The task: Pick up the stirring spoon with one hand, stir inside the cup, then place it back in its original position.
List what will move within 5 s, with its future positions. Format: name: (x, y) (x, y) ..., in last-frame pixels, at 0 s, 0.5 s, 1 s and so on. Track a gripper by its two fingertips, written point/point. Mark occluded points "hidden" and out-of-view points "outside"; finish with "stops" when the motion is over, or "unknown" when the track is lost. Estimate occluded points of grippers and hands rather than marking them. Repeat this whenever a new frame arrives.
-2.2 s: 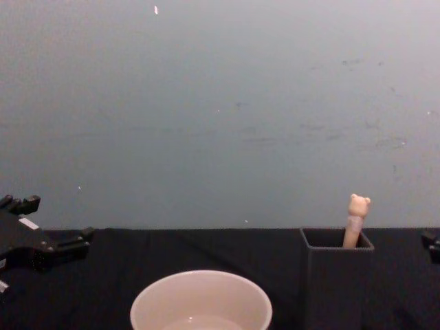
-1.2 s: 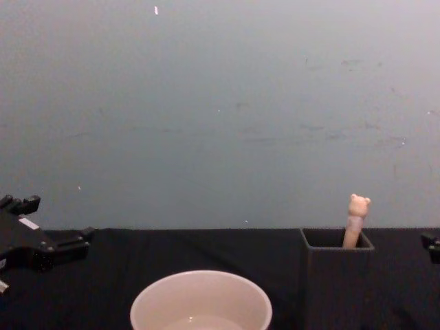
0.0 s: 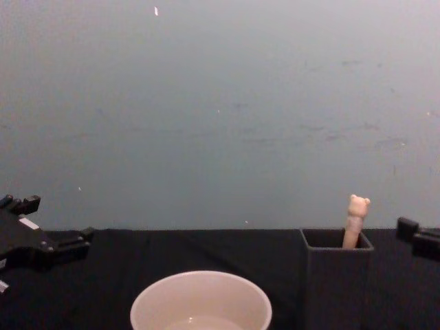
metal spoon with bear-shaped handle: (342, 270) (342, 270) (342, 270) (342, 270) (342, 270) (342, 270) (342, 270) (342, 266) (342, 260) (342, 255) (349, 208)
robot's right gripper: (403, 227)/outside (360, 209)/(403, 194) (343, 209)/(384, 200) (335, 213)/(375, 205) (335, 215)/(374, 208) (334, 215)/(374, 208) (336, 215)/(371, 209) (346, 213)/(362, 210) (351, 212)/(360, 211) (347, 200)/(356, 199) (358, 148)/(367, 148)

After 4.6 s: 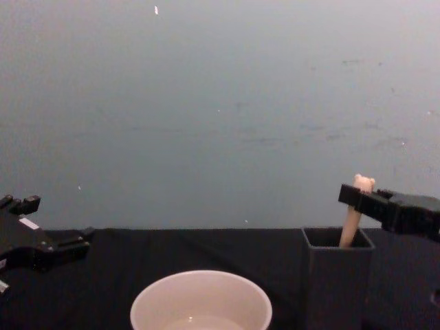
metal spoon with bear-shaped handle: (342, 254) (351, 196) (332, 161) (288, 159) (236, 225) (209, 272) (200, 280) (216, 276) (224, 270) (222, 263) (220, 256)
robot's right gripper: (347, 194)/(356, 193) (362, 135)/(370, 135) (367, 77)/(376, 78) (300, 93)/(309, 94) (232, 165)/(241, 162) (198, 219)/(207, 213) (177, 223)/(187, 218) (205, 206)/(214, 201) (204, 219)/(213, 213) (168, 215)/(178, 210) (195, 191)/(205, 187)

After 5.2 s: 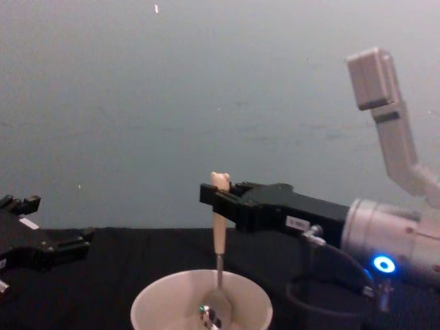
metal spoon with bear-shaped handle: (219, 253) (206, 256) (193, 260) (180, 263) (220, 258) (228, 274) (186, 278) (199, 260) (221, 265) (226, 232) (279, 159)
robot's right gripper: (208, 193)/(217, 189) (222, 209)/(232, 204) (176, 223)/(186, 218) (169, 203)/(179, 198) (216, 193)/(225, 190) (220, 211)/(230, 207) (174, 215)/(184, 210) (187, 203)/(197, 199) (210, 205)/(220, 201) (222, 167)/(232, 166) (288, 93)/(298, 95)

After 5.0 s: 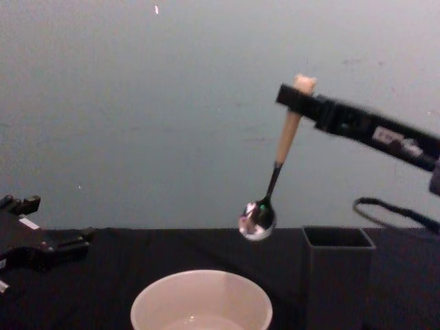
metal spoon with bear-shaped handle: (279, 159) (304, 163) (329, 167) (354, 171) (349, 212) (343, 245) (344, 254) (344, 254) (344, 270) stops
robot's right gripper: (288, 93)/(298, 95) (348, 65)/(357, 67) (363, 85)/(373, 87) (360, 110)/(370, 111) (351, 152)/(360, 152) (343, 184)/(353, 183) (344, 194)/(353, 194) (344, 194)/(353, 194) (336, 193)/(357, 193) (327, 193)/(366, 193) (343, 151)/(392, 148)

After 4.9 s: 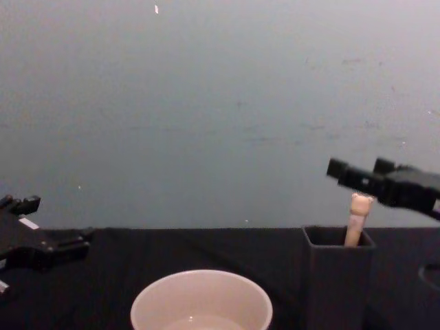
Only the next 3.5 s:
robot's right gripper: (334, 169)/(379, 166) (387, 170)/outside (397, 249)/outside (396, 245)/outside stops

